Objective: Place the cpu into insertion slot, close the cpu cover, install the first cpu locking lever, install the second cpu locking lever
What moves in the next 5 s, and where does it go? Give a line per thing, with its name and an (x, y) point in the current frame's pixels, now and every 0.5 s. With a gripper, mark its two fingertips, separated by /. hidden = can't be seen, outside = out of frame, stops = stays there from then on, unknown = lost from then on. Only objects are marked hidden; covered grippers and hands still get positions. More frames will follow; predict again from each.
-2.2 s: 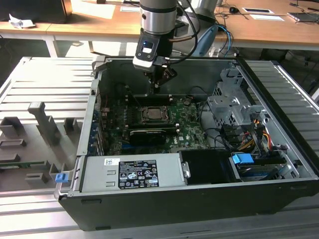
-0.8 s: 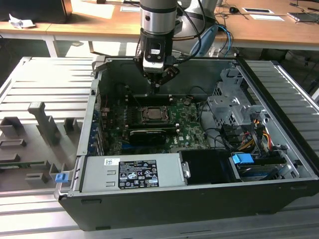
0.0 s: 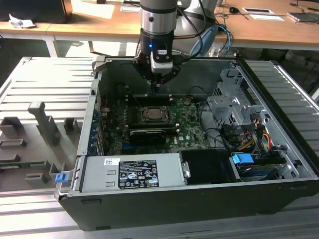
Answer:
gripper: (154, 93)/(154, 93) (154, 93)/(153, 93) (153, 93)/(153, 93) (153, 93)/(153, 93) (150, 94)/(150, 94) (147, 97)/(147, 97) (134, 100)/(134, 100) (127, 102)/(127, 102) (126, 100)/(126, 100) (128, 98)/(128, 98) (132, 98)/(132, 98)

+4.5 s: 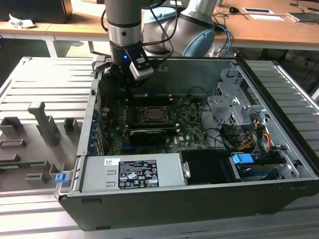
metal cpu locking lever: (136, 100) (138, 100) (139, 99) (140, 99) (142, 98) (145, 99) (147, 100) (150, 101) (152, 102) stops
gripper: (128, 98)/(128, 98) (132, 98)/(132, 98) (134, 97)/(134, 97) (136, 97)/(136, 97) (138, 97)/(138, 97) (139, 97)/(139, 97) (141, 97)/(140, 97) (142, 97)/(142, 97) (143, 97)/(143, 97) stops

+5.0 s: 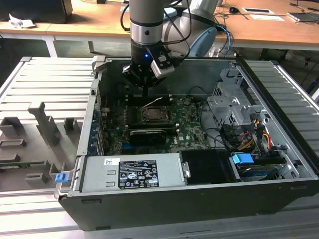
gripper: (145, 97)/(145, 97) (146, 97)/(146, 97) (147, 97)/(147, 97) (148, 97)/(147, 97) (148, 97)/(148, 97) (150, 97)/(149, 97) (151, 97)/(151, 97) (153, 97)/(152, 97) (154, 97)/(154, 97) (156, 97)/(156, 97) (158, 97)/(158, 97)

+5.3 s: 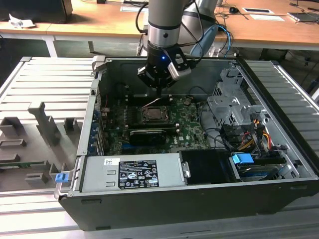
gripper: (157, 98)/(157, 98) (156, 99)/(156, 99) (155, 99)/(155, 99) (155, 101)/(155, 101) (157, 102)/(157, 102) (157, 104)/(157, 104) (158, 106)/(157, 106) (158, 107)/(158, 107) (158, 102)/(158, 102) stops

